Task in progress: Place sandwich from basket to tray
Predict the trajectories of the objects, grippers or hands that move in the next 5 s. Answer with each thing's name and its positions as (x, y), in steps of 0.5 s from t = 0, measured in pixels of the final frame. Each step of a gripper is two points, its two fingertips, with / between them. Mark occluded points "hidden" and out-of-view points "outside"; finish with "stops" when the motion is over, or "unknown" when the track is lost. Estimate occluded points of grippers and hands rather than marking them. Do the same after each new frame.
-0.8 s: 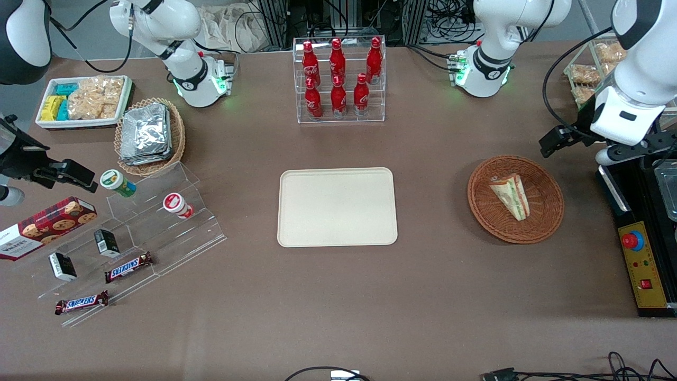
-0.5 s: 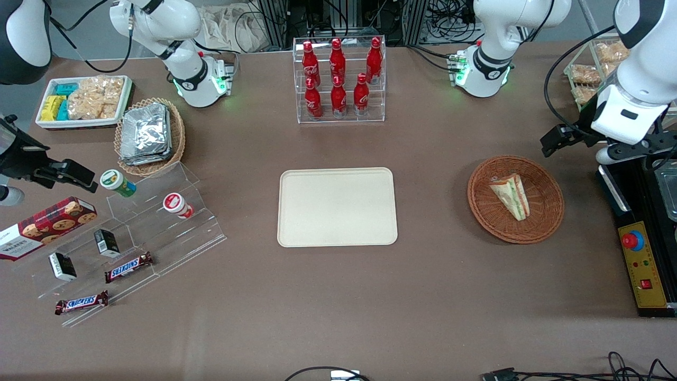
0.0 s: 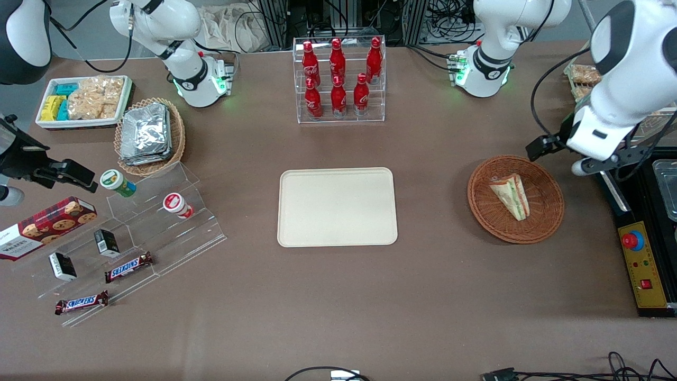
wrapped triangular sandwich: (511, 196) (511, 196) (511, 196) (511, 196) (514, 193) (533, 176) (549, 144) (454, 159) (381, 165) hidden hidden
gripper: (532, 159)/(568, 149) (520, 190)/(549, 180) (504, 202)/(529, 192) (503, 203)/(525, 195) (510, 201)/(518, 198) (536, 181)/(542, 178) (552, 147)/(559, 146) (434, 152)/(441, 152) (377, 167)/(384, 167) (367, 191)/(373, 191) (377, 208)/(382, 209)

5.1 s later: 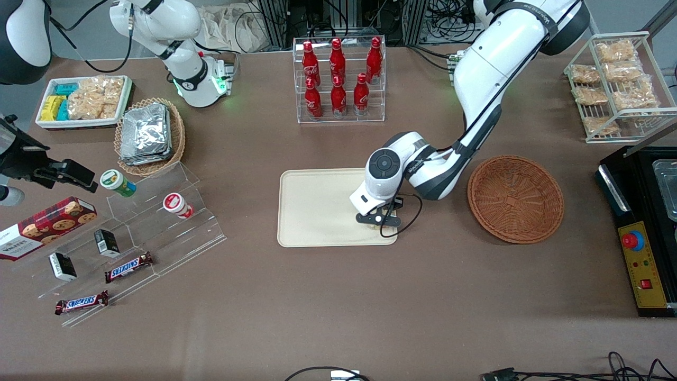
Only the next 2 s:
gripper: (376, 209)/(383, 209) (366, 208)/(391, 209) (373, 205)/(403, 203) (433, 194)/(470, 185) (535, 167)/(574, 159)

